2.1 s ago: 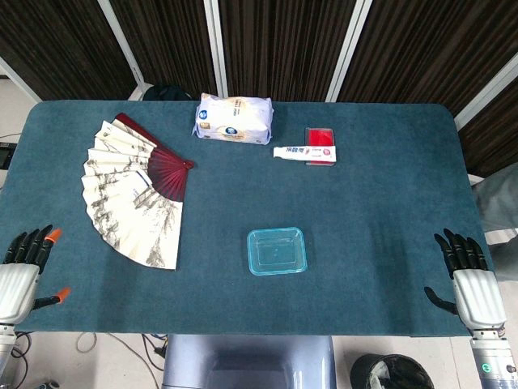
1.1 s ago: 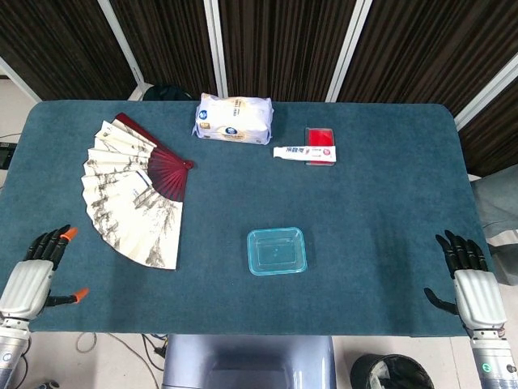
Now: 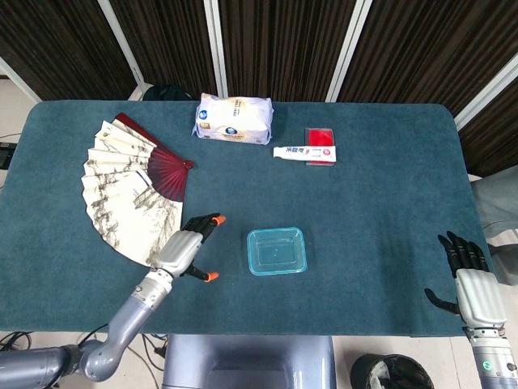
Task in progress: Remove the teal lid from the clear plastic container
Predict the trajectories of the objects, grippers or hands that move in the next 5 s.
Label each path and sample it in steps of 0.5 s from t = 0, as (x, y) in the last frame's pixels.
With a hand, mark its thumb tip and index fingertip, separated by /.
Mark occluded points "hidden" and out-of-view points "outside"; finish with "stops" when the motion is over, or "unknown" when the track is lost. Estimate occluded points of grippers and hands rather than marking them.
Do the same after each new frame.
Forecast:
teal lid: (277, 251) (277, 251) (282, 250) (283, 249) (283, 246) (280, 237) (277, 234) (277, 234) (277, 234) (281, 233) (286, 234)
clear plastic container: (277, 252) (277, 252) (282, 251) (283, 250) (283, 247) (280, 238) (277, 235) (277, 235) (277, 235) (281, 234) (286, 234)
left robot hand: (218, 275)/(225, 218) (248, 273)/(255, 219) (260, 277)/(266, 223) (267, 280)/(272, 224) (273, 273)/(279, 218) (263, 257)/(268, 203) (252, 250)/(262, 197) (257, 252)/(274, 201) (264, 254)/(285, 205) (270, 256)/(293, 209) (273, 253)/(298, 207)

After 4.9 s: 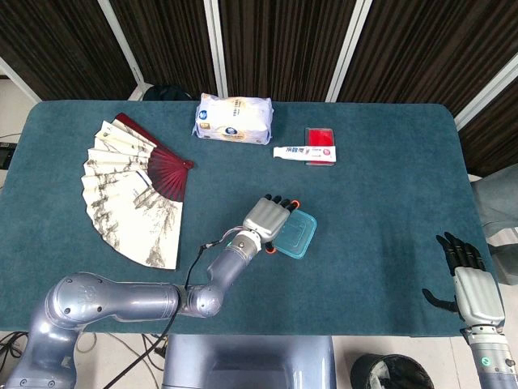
teal lid: (287, 230) (284, 248) (285, 257) (287, 260) (282, 263) (283, 262) (285, 263) stops
clear plastic container: (287, 231) (284, 248) (285, 258) (287, 261) (282, 263) (283, 263) (285, 263) stops
left robot hand: (274, 250)/(299, 203) (269, 265)/(297, 221) (268, 274)/(300, 231) (270, 277)/(302, 234) (266, 280)/(295, 236) (269, 281)/(295, 235) (271, 282)/(297, 236) stops
right robot hand: (422, 289)/(437, 236) (397, 296)/(406, 242) (361, 298)/(365, 245) (320, 289)/(325, 237) (316, 293)/(322, 240) (310, 297)/(317, 246) (303, 298)/(312, 247) (299, 295)/(311, 243) (297, 296)/(308, 245) stops

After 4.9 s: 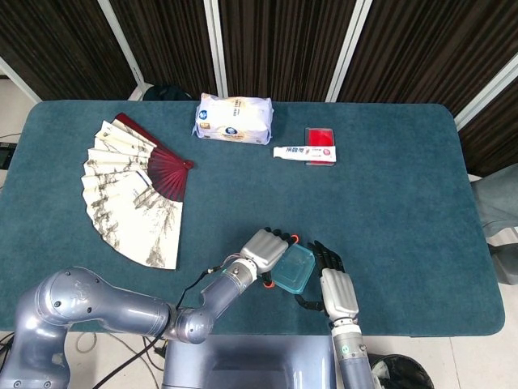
teal lid: (287, 265) (286, 266) (283, 263) (282, 259) (284, 258) (283, 259) (285, 260) (286, 259) (286, 257) stops
left robot hand: (273, 284)/(298, 237) (273, 285)/(298, 238) (269, 283)/(295, 237) (269, 280)/(294, 233) (272, 279)/(294, 231) (271, 281)/(292, 232) (272, 283)/(295, 235) (273, 283)/(297, 234) (271, 281)/(297, 231) (270, 281)/(298, 232) (266, 275)/(297, 226)
right robot hand: (295, 295)/(308, 242) (294, 295)/(308, 243) (293, 290)/(310, 236) (296, 284)/(312, 230) (300, 283)/(314, 229) (300, 282)/(315, 228) (300, 283)/(317, 225) (302, 282)/(319, 224) (300, 283)/(306, 243) (303, 280)/(302, 257) (303, 275)/(300, 259)

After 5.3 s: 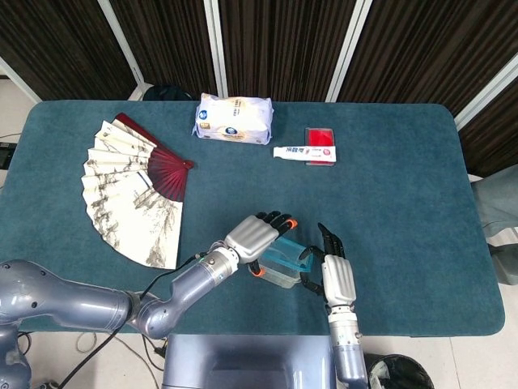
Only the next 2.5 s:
teal lid: (286, 253) (291, 248) (309, 234) (336, 222) (341, 208) (337, 202)
clear plastic container: (278, 264) (270, 276) stops
left robot hand: (263, 271)/(296, 223) (249, 258)/(280, 207) (235, 250)/(261, 195) (209, 246)/(231, 187) (185, 249)/(203, 188) (144, 262)/(152, 201)
right robot hand: (302, 272)/(299, 259) (307, 249)/(307, 240) (321, 230)/(321, 220) (349, 217)/(349, 201) (367, 208)/(378, 176) (396, 243)/(414, 193)

